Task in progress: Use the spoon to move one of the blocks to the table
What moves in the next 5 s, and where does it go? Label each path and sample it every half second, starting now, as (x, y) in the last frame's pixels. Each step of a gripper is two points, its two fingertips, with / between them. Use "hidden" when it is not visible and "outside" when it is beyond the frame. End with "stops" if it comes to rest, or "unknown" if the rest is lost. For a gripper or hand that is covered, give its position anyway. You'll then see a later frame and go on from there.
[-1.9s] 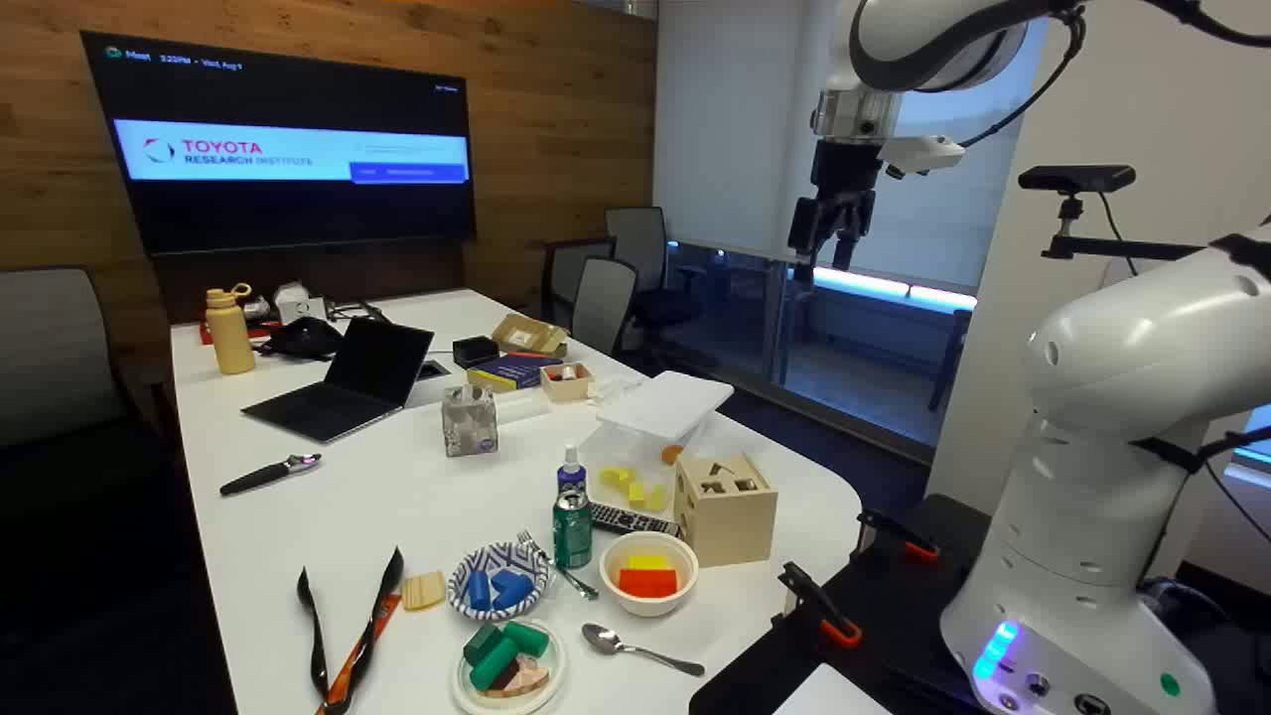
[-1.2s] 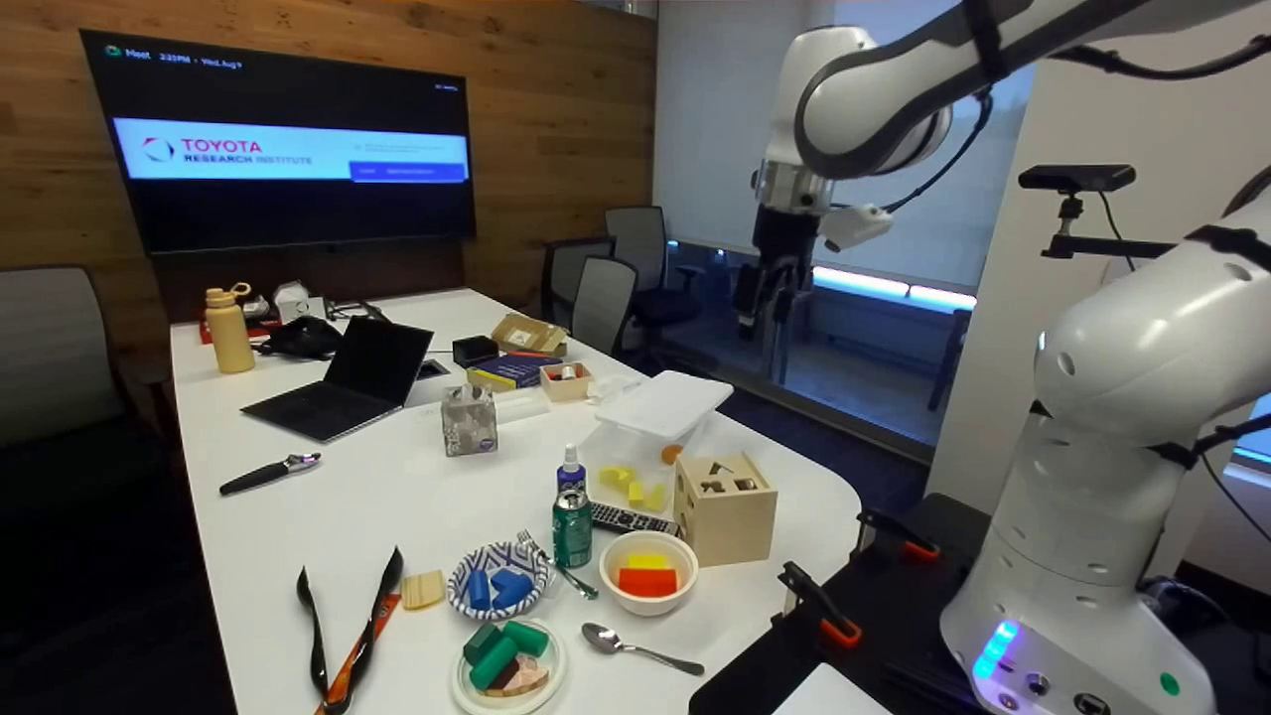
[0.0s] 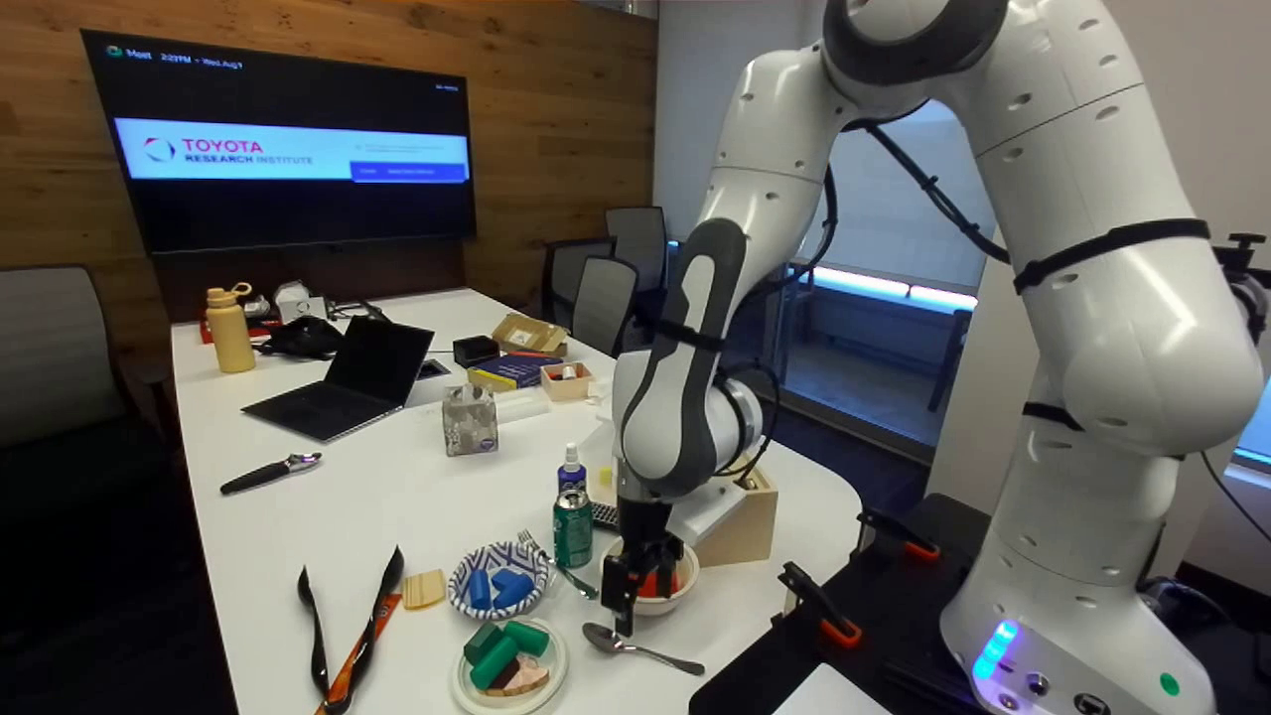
metal spoon: (639, 649) (639, 649) (639, 649) (639, 649) (639, 649) (640, 648) (639, 643) (639, 597) (647, 556) (662, 544) (667, 547)
gripper: (661, 592)/(626, 626) (669, 633)/(629, 669) (670, 638)/(636, 677) (674, 631)/(650, 675) (669, 628)/(651, 668) (665, 648)/(659, 662) (662, 650)/(660, 656) (659, 615)/(656, 621) (660, 528)/(658, 533) (686, 533)/(683, 539) (696, 542)/(693, 548)

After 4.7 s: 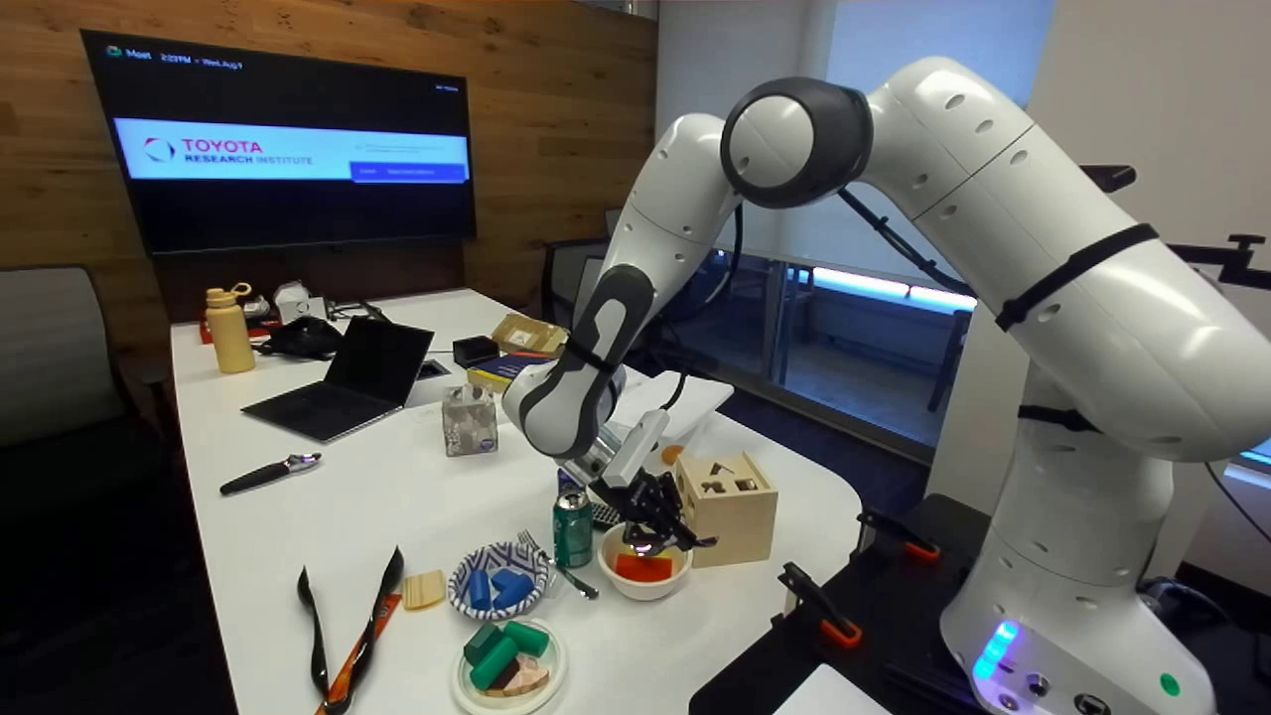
metal spoon: (667, 540) (666, 551) (663, 560) (643, 557) (643, 532) (673, 547) (674, 557) (663, 561) (655, 564) (656, 560) (664, 549)
gripper: (690, 542)/(687, 548) (694, 545)/(692, 551) (686, 564)/(684, 570) (660, 562)/(657, 568) (664, 538)/(661, 544) (698, 549)/(695, 555) (696, 559)/(693, 565) (684, 563)/(681, 569) (674, 567)/(671, 573) (674, 566)/(671, 571) (685, 548)/(683, 554)

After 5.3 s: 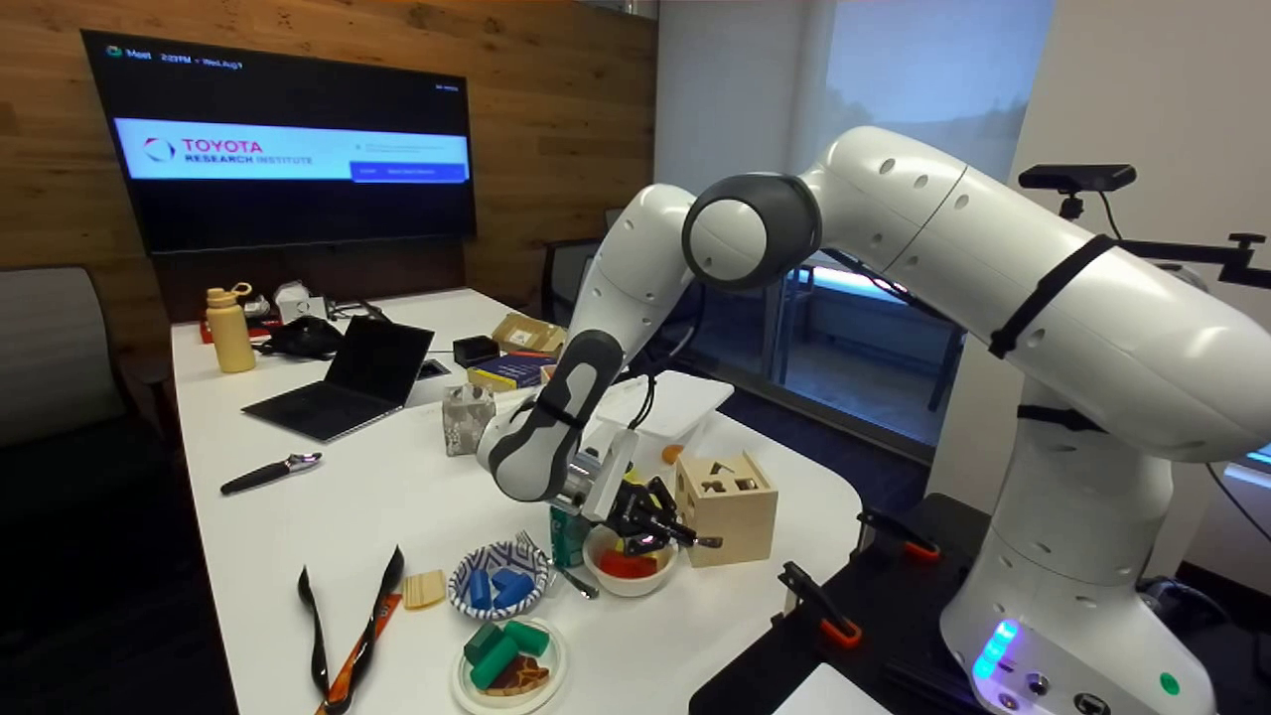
metal spoon: (669, 542) (675, 540) (673, 533) (671, 527) (666, 531) (666, 536) (666, 543) (656, 555) (644, 563) (642, 559) (644, 543)
gripper: (691, 539)/(690, 545) (695, 537)/(694, 543) (692, 526)/(691, 532) (690, 518)/(689, 524) (684, 521)/(683, 528) (685, 528)/(684, 534) (686, 536)/(686, 542) (677, 552)/(675, 559) (665, 568)/(662, 573) (664, 560)/(661, 566) (664, 540)/(661, 546)

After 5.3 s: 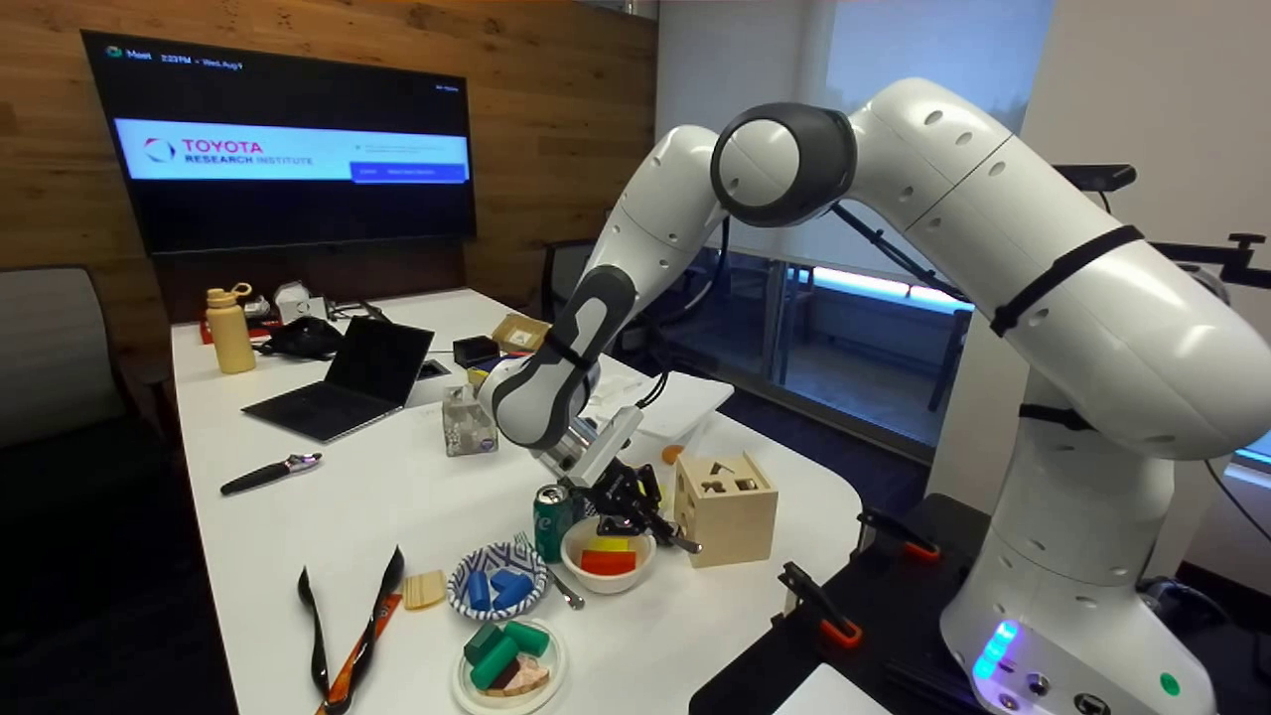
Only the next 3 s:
metal spoon: (645, 536) (653, 570) (654, 613) (653, 638) (649, 647) stops
gripper: (667, 535)/(664, 540) (673, 565)/(670, 571) (669, 621)/(666, 627) (677, 632)/(674, 641) (679, 615)/(664, 652) (654, 575)/(630, 621) (640, 506)/(612, 545)

